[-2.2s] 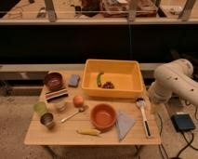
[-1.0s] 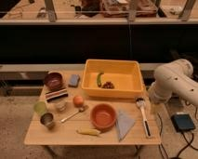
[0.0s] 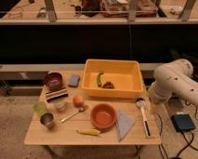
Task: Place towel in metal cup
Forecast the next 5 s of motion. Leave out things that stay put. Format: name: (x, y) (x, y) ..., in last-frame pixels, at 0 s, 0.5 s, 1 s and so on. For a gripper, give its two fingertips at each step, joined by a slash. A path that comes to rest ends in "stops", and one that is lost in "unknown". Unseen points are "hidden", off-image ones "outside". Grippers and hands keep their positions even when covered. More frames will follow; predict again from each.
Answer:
blue-gray towel: (124, 124) (124, 124) (124, 124) (124, 124) (124, 124) (124, 124) (124, 124) (124, 125) (123, 128) (127, 126) (121, 118)
robot's right gripper: (151, 113)/(147, 94) (151, 113)/(147, 94) (146, 119)/(140, 101) (140, 128)/(134, 110) (140, 132)/(134, 114) (137, 132)/(131, 114) (130, 134)/(124, 116) (126, 133)/(122, 121) (124, 127)/(124, 126) (131, 125)/(130, 124) (132, 112)/(132, 111)

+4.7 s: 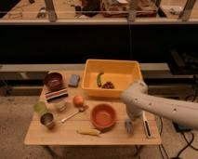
blue-gray towel: (129, 124) (117, 114) (105, 104) (82, 117) (68, 124) (68, 124) (62, 114) (52, 108) (44, 105) (41, 112) (41, 119)
robot's right gripper: (132, 120)/(132, 119) (130, 106)/(130, 105) (110, 102)/(109, 101) (85, 114)/(84, 112) (73, 120)/(72, 119) (73, 120)/(72, 119) (67, 113)/(66, 112) (56, 105)/(55, 104) (48, 104)/(48, 103) (42, 109)/(40, 108) (44, 115)/(43, 114)

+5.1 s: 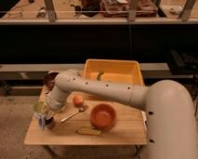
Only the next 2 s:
robot's right gripper: (45, 116)/(44, 115) (45, 118)/(44, 117) (46, 118)/(46, 117) (49, 121)/(43, 114) (54, 125)/(38, 109)

